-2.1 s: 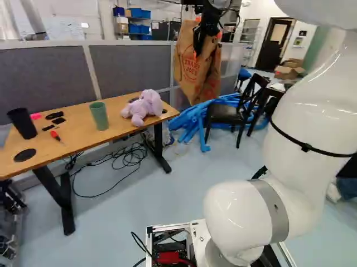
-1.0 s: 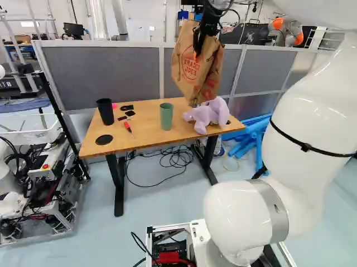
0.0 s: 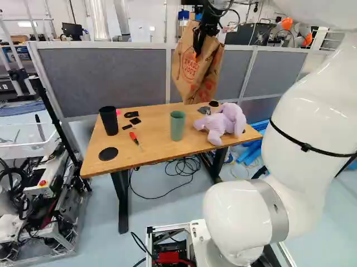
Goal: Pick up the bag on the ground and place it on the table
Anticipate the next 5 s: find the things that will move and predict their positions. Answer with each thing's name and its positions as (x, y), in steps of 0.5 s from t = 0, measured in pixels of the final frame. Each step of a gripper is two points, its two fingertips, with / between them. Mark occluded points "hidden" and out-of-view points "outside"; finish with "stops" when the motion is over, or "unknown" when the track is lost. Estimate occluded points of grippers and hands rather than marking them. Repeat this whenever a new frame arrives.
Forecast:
brown paper bag: (197, 63) (197, 63) (196, 63) (193, 66) (191, 73) (189, 80) (188, 86) (186, 92) (184, 96) stops
robot's right gripper: (196, 61)/(196, 61) (196, 61)/(196, 61) (195, 61)/(196, 60) (193, 62)/(193, 62) (190, 69)/(191, 69) (189, 75)/(190, 75) (188, 81)/(188, 81) (186, 86)/(187, 86) (183, 91)/(184, 91) (181, 92)/(184, 92) (175, 91)/(191, 89)

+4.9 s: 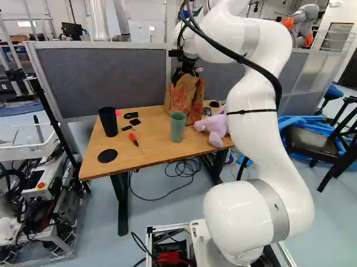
brown paper bag: (185, 98) (185, 98) (185, 98) (185, 98) (185, 98) (185, 98) (185, 98) (184, 96) (182, 92) (181, 90) (180, 87)
robot's right gripper: (176, 92)/(190, 90) (174, 87)/(192, 84) (174, 81)/(193, 79) (175, 75)/(194, 73) (175, 69)/(194, 67) (175, 63)/(195, 61) stops

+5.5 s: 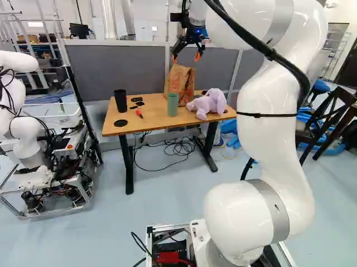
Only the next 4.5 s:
robot's right gripper: (175, 63)/(195, 61) (175, 64)/(195, 61) (175, 66)/(195, 63) (176, 69)/(195, 67) (176, 75)/(196, 72) (178, 82)/(198, 80) (179, 92)/(200, 90) (181, 102)/(203, 100) (183, 110)/(205, 108) (184, 116)/(207, 115)

